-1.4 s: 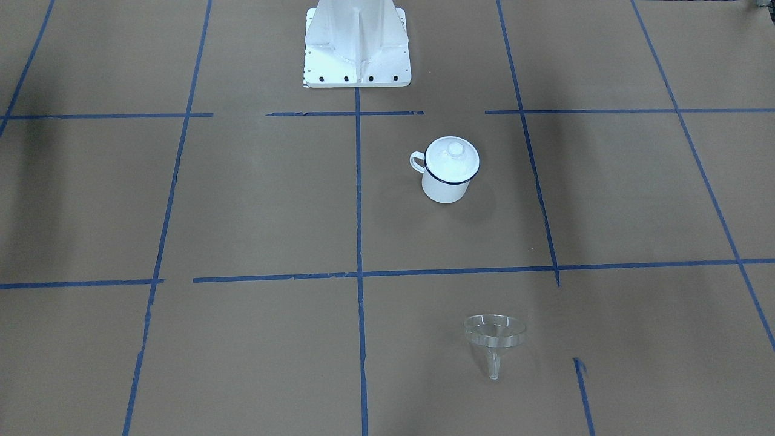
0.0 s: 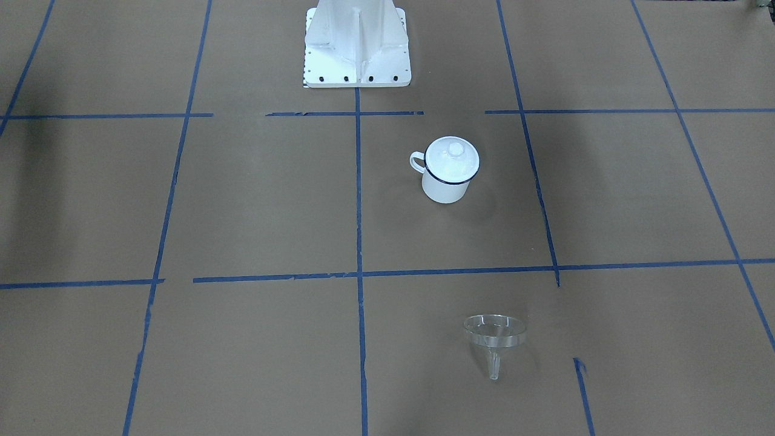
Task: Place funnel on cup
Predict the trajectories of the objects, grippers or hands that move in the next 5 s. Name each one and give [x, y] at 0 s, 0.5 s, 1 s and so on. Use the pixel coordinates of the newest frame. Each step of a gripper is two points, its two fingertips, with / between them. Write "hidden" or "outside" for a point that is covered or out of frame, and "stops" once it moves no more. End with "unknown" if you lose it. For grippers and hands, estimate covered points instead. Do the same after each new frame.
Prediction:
white round lid with knob: [452, 157] [452, 157] [452, 157] [452, 157] [452, 157] [452, 157] [453, 157] [457, 154] [477, 155] [498, 157] [515, 160]
robot's left gripper: outside outside [692, 172]/[641, 161] [543, 156]/[498, 156] [482, 151]/[439, 157] [477, 151]/[435, 158] [466, 152]/[440, 157] [468, 147]/[451, 150] [530, 121]/[511, 120] [551, 127]/[534, 126] [527, 156]/[512, 155]

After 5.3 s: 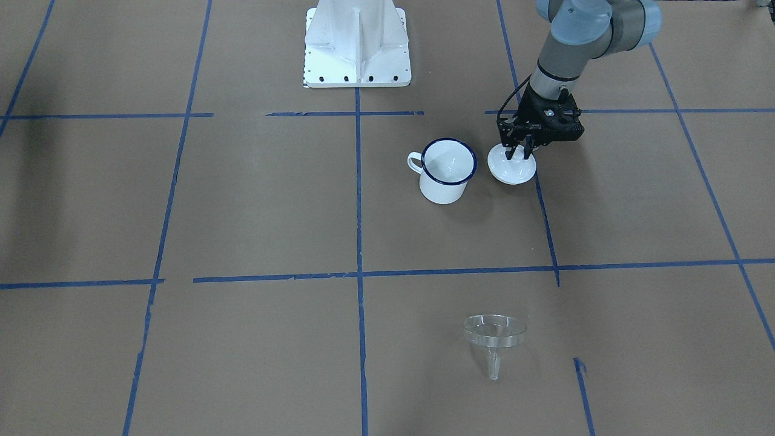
clear funnel: [494, 339] [494, 339] [494, 339] [494, 339] [494, 339] [494, 339] [494, 339] [494, 341] [491, 344] [483, 323] [471, 249]
robot's left gripper: [524, 159]/[510, 159] [524, 161]/[509, 161] [530, 161]/[504, 161] [537, 157]/[498, 159] [517, 193]/[496, 209] [503, 290]/[510, 315] [499, 330]/[514, 358] [502, 340]/[515, 365] [499, 350]/[500, 352] [484, 340]/[484, 341] [459, 262]/[459, 262]

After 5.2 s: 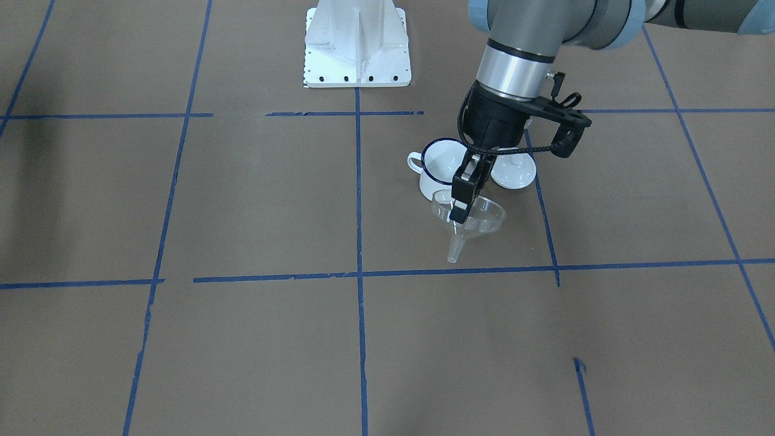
clear funnel: [467, 222] [480, 155] [471, 148] [461, 147] [453, 147] [452, 152] [451, 156] stops
robot's left gripper: [458, 222]/[457, 222] [455, 158]/[453, 159] [451, 157]/[450, 158] [440, 152]/[438, 153] [428, 150]/[426, 150] [432, 157]/[430, 158] [429, 165]/[428, 166] [434, 163]/[422, 167] [479, 152]/[436, 159] [601, 165]/[551, 160] outside/[731, 152]

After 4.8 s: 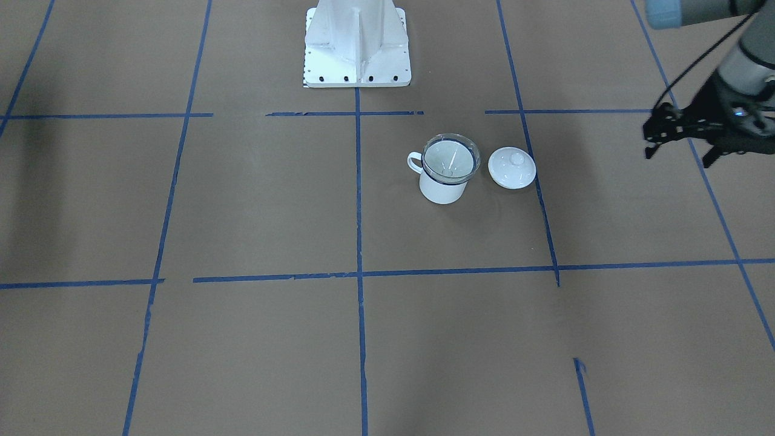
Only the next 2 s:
robot's left gripper: [697, 166]/[644, 158] outside outside stops

